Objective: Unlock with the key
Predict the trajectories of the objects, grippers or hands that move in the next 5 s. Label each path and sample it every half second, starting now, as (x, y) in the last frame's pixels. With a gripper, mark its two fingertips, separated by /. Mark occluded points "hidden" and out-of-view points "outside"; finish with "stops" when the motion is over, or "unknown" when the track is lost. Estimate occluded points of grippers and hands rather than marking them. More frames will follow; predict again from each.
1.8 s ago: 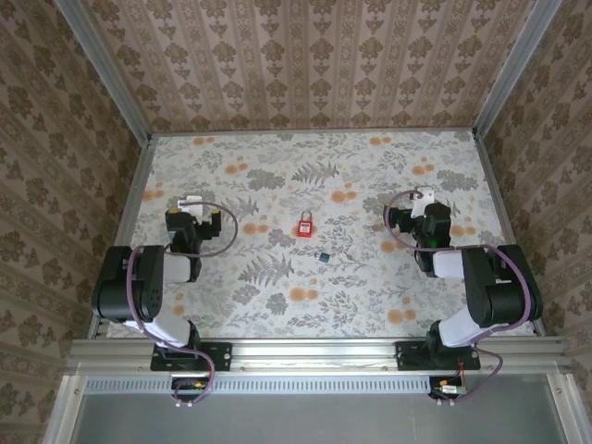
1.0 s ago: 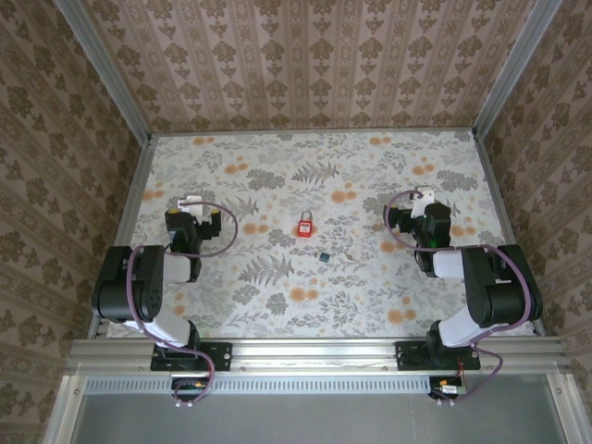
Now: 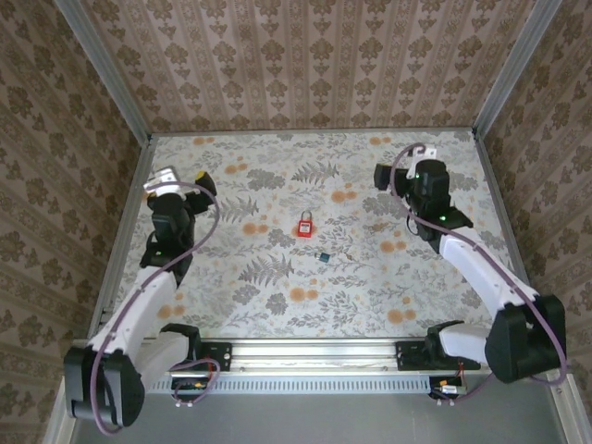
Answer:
robot's left gripper: (166, 188)/(200, 175) (196, 228)/(213, 213) (245, 213)/(264, 207) (256, 217)/(275, 212) (257, 217)/(276, 212) (257, 217)/(276, 212) (258, 216)/(277, 211) (281, 215)/(296, 216) (303, 220)/(313, 224) (307, 222)/(316, 230) (316, 226)/(316, 231)
robot's right gripper: (385, 166)/(419, 169) (369, 231)/(378, 233) (354, 258)/(357, 258) (348, 254)/(353, 254) (350, 256)/(354, 255) (350, 257)/(353, 257) (351, 258)/(353, 258) (346, 245)/(348, 244) (338, 226)/(341, 225) (330, 226)/(332, 225) (319, 230)/(320, 229)

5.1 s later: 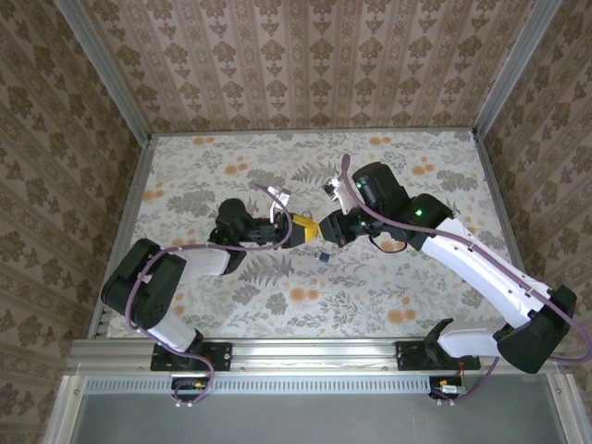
small silver key: hidden hidden (327, 219) (322, 219) (322, 218) (321, 218) (322, 218) (321, 217) (322, 211) (328, 199) (332, 189)
robot's left gripper: (316, 227)/(316, 232) (309, 226)/(315, 233) (308, 229)/(320, 243) (309, 215)/(324, 230) (314, 213)/(322, 220) (313, 211)/(320, 217) (312, 211)/(321, 219) (320, 219)/(321, 220) (312, 211)/(313, 212) (322, 207)/(322, 207) (327, 193)/(328, 193)
robot's right gripper: (319, 230)/(321, 229) (331, 219)/(333, 219) (330, 216)/(332, 216) (323, 217)/(325, 217) (322, 217)/(323, 217) (321, 218)/(323, 218) (322, 218)/(324, 218) (322, 218)/(324, 218) (322, 213)/(329, 214) (334, 192)/(341, 194) (335, 185)/(343, 185)

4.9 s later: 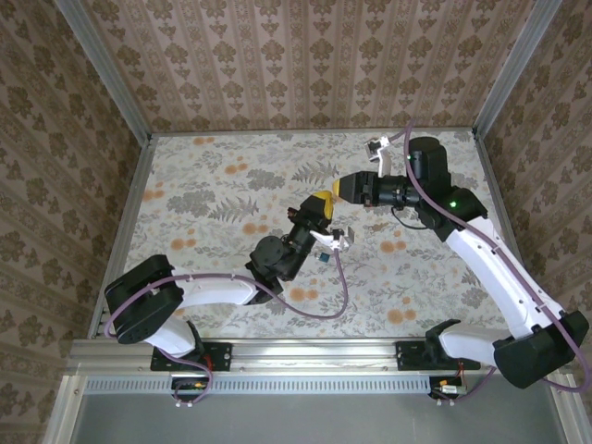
small silver key: (332, 189) (331, 189) (331, 190) (330, 192) (329, 194) (329, 194) (330, 193) (335, 196) (348, 213) (358, 226) (366, 237)
robot's left gripper: (328, 193)/(328, 194) (326, 190)/(326, 190) (323, 187)/(323, 187) (326, 186)/(326, 187) (326, 186)/(327, 186) (326, 185)/(327, 186) (325, 185)/(328, 192) (307, 185)/(315, 196) (284, 193)/(296, 208) (296, 214)/(309, 232) (314, 237)/(323, 253)
robot's right gripper: (333, 186)/(341, 186) (334, 187)/(340, 187) (332, 192)/(337, 194) (330, 197)/(334, 199) (330, 196)/(332, 197) (331, 194)/(332, 195) (332, 194)/(333, 194) (338, 197)/(339, 197) (353, 213)/(354, 214) (360, 237)/(361, 237) (369, 244)/(370, 244)

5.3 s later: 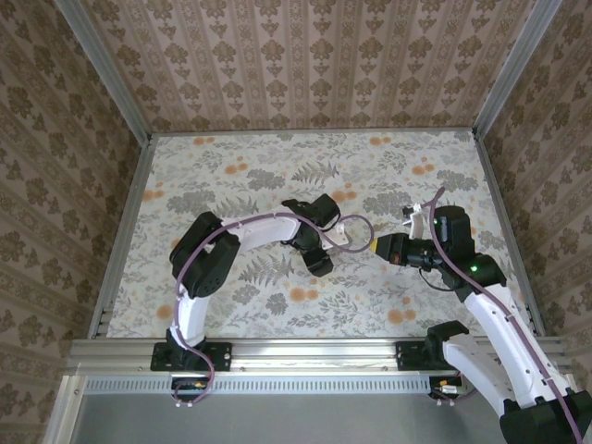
robot's left gripper: (317, 255)/(324, 271) (321, 259)/(327, 274) (312, 246)/(321, 262) (318, 252)/(325, 267) (322, 258)/(328, 273) (312, 262)/(319, 277) (313, 263)/(320, 276) (314, 263)/(319, 273) (314, 262)/(318, 271) (314, 257)/(318, 264) (305, 242)/(309, 249)

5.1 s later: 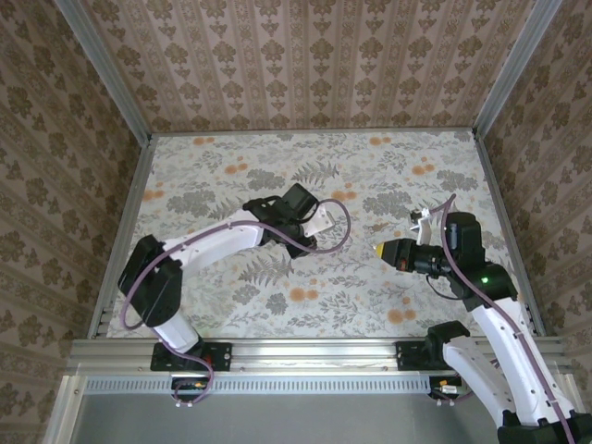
small silver key: (376, 247) (353, 246) (337, 250) (334, 252) (332, 251) (332, 251) (332, 251) (331, 251) hidden hidden hidden
robot's left gripper: (306, 239)/(310, 247) (310, 244)/(313, 254) (306, 243)/(308, 253) (305, 243)/(308, 254) (308, 241)/(310, 251) (309, 243)/(311, 253) (310, 245)/(312, 255) stops
robot's right gripper: (377, 249)/(378, 250) (353, 246)/(354, 246) (336, 250)/(336, 250) (334, 247)/(335, 247) (329, 249)/(330, 249) (331, 250)/(332, 250) (331, 250)/(332, 250) (330, 250)/(331, 249) (330, 251)/(331, 251) (326, 254)/(327, 253) (325, 254)/(326, 254)

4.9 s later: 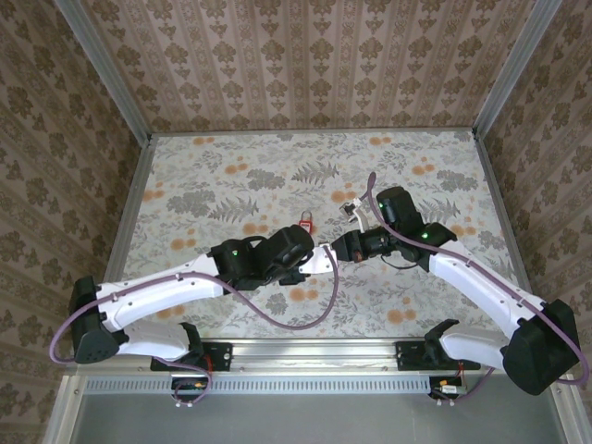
robot's left gripper: (309, 250)/(310, 259) (309, 252)/(310, 261) (309, 253)/(311, 262) (304, 255)/(305, 264) (305, 255)/(307, 264) (308, 256)/(309, 265) (309, 257)/(311, 266) (312, 255)/(314, 264) (320, 250)/(322, 259) (320, 245)/(324, 261) (326, 245)/(330, 259)

